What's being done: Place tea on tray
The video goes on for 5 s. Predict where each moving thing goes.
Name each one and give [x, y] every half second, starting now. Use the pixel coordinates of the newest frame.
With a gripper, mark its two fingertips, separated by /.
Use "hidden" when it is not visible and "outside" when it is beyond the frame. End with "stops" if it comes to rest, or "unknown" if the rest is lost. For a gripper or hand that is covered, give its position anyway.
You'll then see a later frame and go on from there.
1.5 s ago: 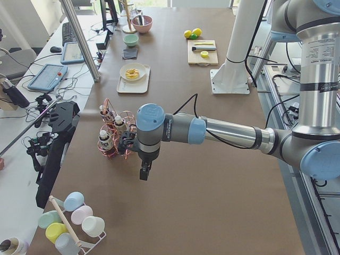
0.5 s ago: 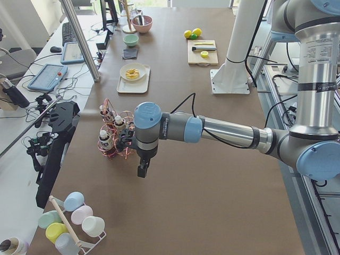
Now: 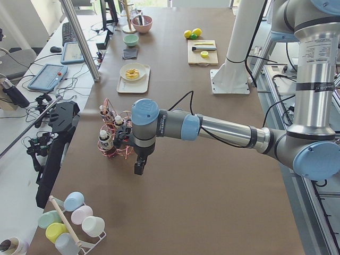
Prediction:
robot's left gripper: [140, 172]/[147, 154] [138, 175]/[147, 158] [140, 186]/[148, 167] [143, 175]/[151, 157] [148, 154]/[154, 137] [155, 130]/[159, 114] [148, 123]/[152, 109] [132, 124]/[137, 110] [126, 121]/[131, 109] [121, 123]/[126, 111] [118, 124]/[123, 115]

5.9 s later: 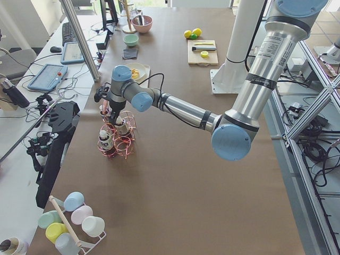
tea bottle with white cap: [122, 127] [122, 127] [122, 127] [122, 125] [122, 119] [122, 113] [138, 101] [154, 87] [168, 73] [173, 67] [176, 65]
robot's left gripper: [113, 125]/[117, 117] [114, 124]/[118, 115] [115, 124]/[119, 116] [116, 123]/[118, 119] [115, 116]/[117, 111] [116, 103]/[118, 98] [129, 91]/[130, 86] [152, 75]/[153, 71] [166, 61]/[166, 58] [173, 56]/[173, 53] [175, 55]/[175, 52]

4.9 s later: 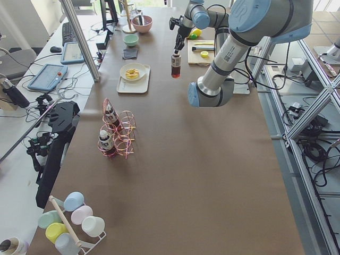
robot's left gripper: [175, 55]/[175, 52] [174, 56]/[174, 53] [177, 58]/[177, 56] [177, 61]/[177, 58] [177, 61]/[177, 57] [177, 58]/[177, 50] [170, 59]/[171, 50] [163, 75]/[163, 66] [156, 82]/[156, 73] [151, 86]/[151, 77] [144, 96]/[146, 88]
robot's right gripper: [166, 6]/[165, 2] [166, 6]/[165, 2] [166, 6]/[165, 3] [166, 7]/[166, 3] [166, 7]/[166, 3] [164, 6]/[164, 2] [160, 5]/[160, 2] [160, 10]/[160, 7] [159, 15]/[159, 12] [156, 21]/[157, 17] [156, 27]/[157, 23]

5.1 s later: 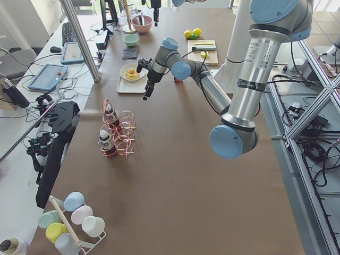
robot's left gripper: [144, 100]/[146, 91] [141, 122]/[142, 110] [145, 141]/[144, 126] [144, 154]/[145, 138] [134, 157]/[136, 140] [132, 160]/[135, 143] [132, 160]/[135, 143] [132, 161]/[134, 144] [130, 165]/[132, 148] stops
robot's right gripper: [156, 28]/[157, 23] [161, 33]/[162, 29] [169, 39]/[170, 35] [174, 43]/[176, 39] [181, 50]/[182, 44] [179, 56]/[181, 49] [178, 58]/[178, 51] [178, 61]/[178, 55] [177, 61]/[177, 55] [176, 61]/[176, 57] [173, 57]/[173, 55]

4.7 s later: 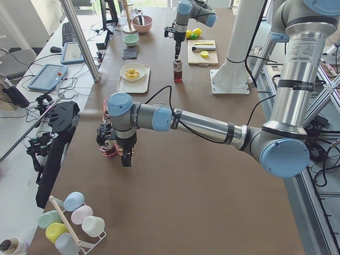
tea bottle with white cap: [178, 70] [171, 65] [162, 62] [149, 67] [135, 71] [131, 74] [131, 77] stops
robot's left gripper: [129, 166]/[132, 148] [129, 166]/[132, 148] [129, 166]/[132, 149] [129, 169]/[132, 152] [129, 173]/[132, 155] stops
robot's right gripper: [176, 60]/[176, 58] [171, 54]/[171, 52] [159, 51]/[159, 49] [139, 58]/[140, 55] [128, 61]/[129, 59] [127, 64]/[128, 62] [127, 67]/[128, 64] [127, 68]/[129, 62] [128, 60]/[130, 53] [142, 38]/[143, 30] [155, 19]/[155, 11]

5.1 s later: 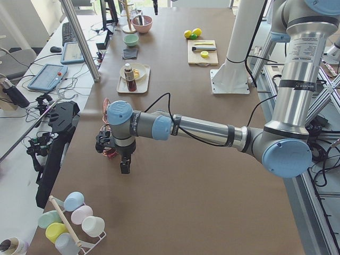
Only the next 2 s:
robot's left gripper: [128, 172]/[131, 155] [127, 173]/[130, 155] [128, 174]/[132, 156] [129, 176]/[133, 158] [133, 185]/[136, 166]
robot's right gripper: [156, 17]/[156, 9] [161, 8]/[161, 1] [165, 6]/[166, 1] stops

